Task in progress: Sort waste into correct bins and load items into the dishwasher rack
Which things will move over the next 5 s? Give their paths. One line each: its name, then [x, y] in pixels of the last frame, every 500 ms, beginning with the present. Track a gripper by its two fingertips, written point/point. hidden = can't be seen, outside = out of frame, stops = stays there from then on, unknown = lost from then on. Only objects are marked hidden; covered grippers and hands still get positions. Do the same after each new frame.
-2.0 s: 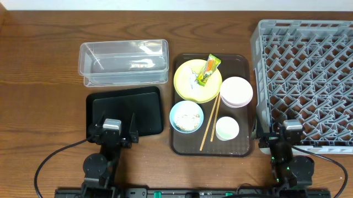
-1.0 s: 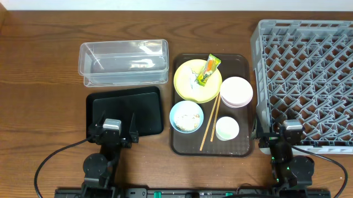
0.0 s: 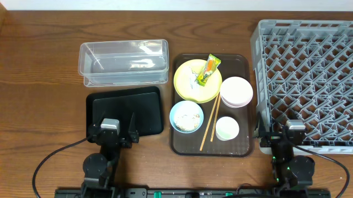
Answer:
green and orange snack wrapper: [208, 70] [208, 70] [208, 70] [208, 70] [208, 70] [208, 70] [199, 65] [183, 57] [168, 49] [152, 51] [136, 59]
robot's left gripper: [106, 111]/[134, 114] [104, 110]/[132, 113] [106, 95]/[135, 98] [134, 63]/[160, 70] [186, 53]/[206, 65] [194, 72]/[209, 82] [198, 79]/[209, 86] [204, 82]/[204, 82] [180, 66]/[181, 66] [124, 60]/[131, 56] [159, 65]/[171, 64]
robot's right gripper: [259, 113]/[289, 112] [267, 105]/[299, 106] [265, 98]/[296, 100] stops

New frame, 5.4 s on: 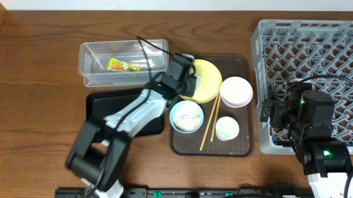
crumpled white napkin: [193, 80] hidden [143, 47] hidden [123, 66] stops
light blue bowl: [186, 117] [186, 117] [186, 117] [186, 117] [186, 117] [186, 117] [185, 115] [169, 109] [149, 106] [143, 107] [144, 109]
rice food scraps: [187, 120] [187, 120] [187, 120] [187, 120] [187, 120] hidden hidden [158, 109] [145, 112] [135, 118] [134, 120]
robot's left gripper: [183, 77]/[195, 80] [194, 88]/[195, 88] [146, 52]/[147, 52] [128, 61]/[136, 55] [173, 92]/[183, 92] [199, 115]/[208, 118] [201, 121]/[202, 121] [195, 112]/[195, 113] [156, 99]/[157, 99] [143, 96]/[143, 96] [141, 94]/[141, 94]

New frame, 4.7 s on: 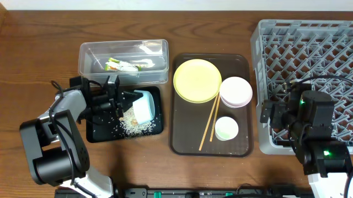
light blue bowl: [143, 107] [145, 110] [145, 110] [151, 100] [176, 78] [188, 81] [192, 85] stops
robot's left gripper: [142, 95]/[142, 95] [141, 94]/[141, 94] [141, 94]/[141, 93] [153, 94]/[154, 93] [197, 77]/[198, 77] [202, 88]/[202, 88] [190, 91]/[206, 99] [183, 92]/[204, 101] [203, 121]/[220, 128] [203, 115]/[207, 116] [187, 84]/[192, 83]
robot's right gripper: [263, 101]/[294, 103] [263, 101]/[294, 103] [263, 102]/[294, 103] [263, 102]/[294, 103] [263, 102]/[294, 103] [263, 102]/[294, 103] [263, 102]/[294, 103] [263, 102]/[294, 103] [263, 102]/[294, 103] [264, 97]/[295, 98] [251, 96]/[278, 96]

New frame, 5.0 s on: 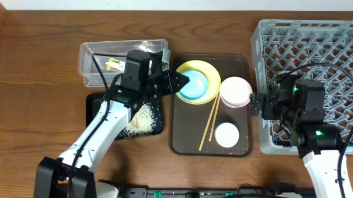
white cup: [226, 135] [224, 134] [227, 130] [219, 118] [203, 94] [196, 81] [206, 90] [216, 95] [219, 96] [225, 92] [266, 80]
robot's left gripper: [187, 81]/[190, 80] [201, 110]/[210, 114] [208, 117]/[219, 123] [213, 121]/[223, 127] [210, 113]/[211, 114] [189, 77]/[189, 76] [201, 91]/[201, 91] [211, 96]/[211, 96] [213, 98]/[213, 98] [194, 96]/[200, 95] [149, 93]/[160, 93]
robot's right gripper: [251, 96]/[279, 96] [249, 96]/[277, 96] [249, 97]/[277, 97] [249, 97]/[277, 97] [250, 97]/[278, 98] [233, 103]/[255, 96] [217, 107]/[224, 87] [216, 109]/[219, 89] [216, 106]/[219, 91] [221, 101]/[229, 91] [262, 82]/[278, 81]

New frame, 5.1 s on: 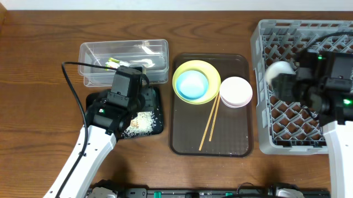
white cup: [280, 75] [306, 100] [315, 116] [313, 118] [312, 120] [311, 120] [313, 117] [314, 116] [314, 116] hidden hidden
robot's left gripper: [143, 93]/[155, 92] [139, 92]/[152, 92] [139, 92]/[152, 92] [139, 92]/[152, 92] [139, 92]/[152, 92] [139, 92]/[152, 92] [139, 92]/[152, 92] [133, 98]/[149, 97] [124, 101]/[142, 99] stops
robot's right gripper: [277, 82]/[295, 84] [311, 104]/[328, 112] [307, 112]/[323, 121] [301, 106]/[321, 118] [313, 109]/[313, 109] [309, 125]/[309, 125] [320, 108]/[324, 111] [295, 82]/[305, 87] [239, 72]/[253, 68] [239, 86]/[251, 83] [246, 95]/[251, 94]

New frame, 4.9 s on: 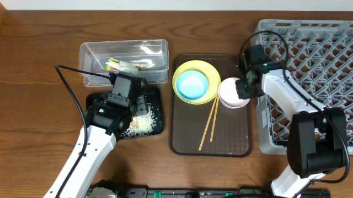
light blue bowl: [192, 85] [192, 85] [192, 85] [192, 85] [192, 85] [192, 85] [192, 85] [192, 85] [195, 81] [212, 64] [222, 54]
pale pink bowl: [234, 93] [233, 96] [254, 53] [290, 9] [293, 19] [287, 33] [282, 45] hidden [274, 57] stops
robot's right gripper: [244, 93]/[250, 92] [248, 95]/[248, 95] [276, 49]/[276, 49] [318, 10]/[318, 10] [311, 18]/[311, 18] [302, 33]/[302, 33] [281, 55]/[285, 54] [233, 59]/[248, 57] [204, 83]/[214, 82] [211, 80]/[211, 80] [285, 31]/[285, 31]

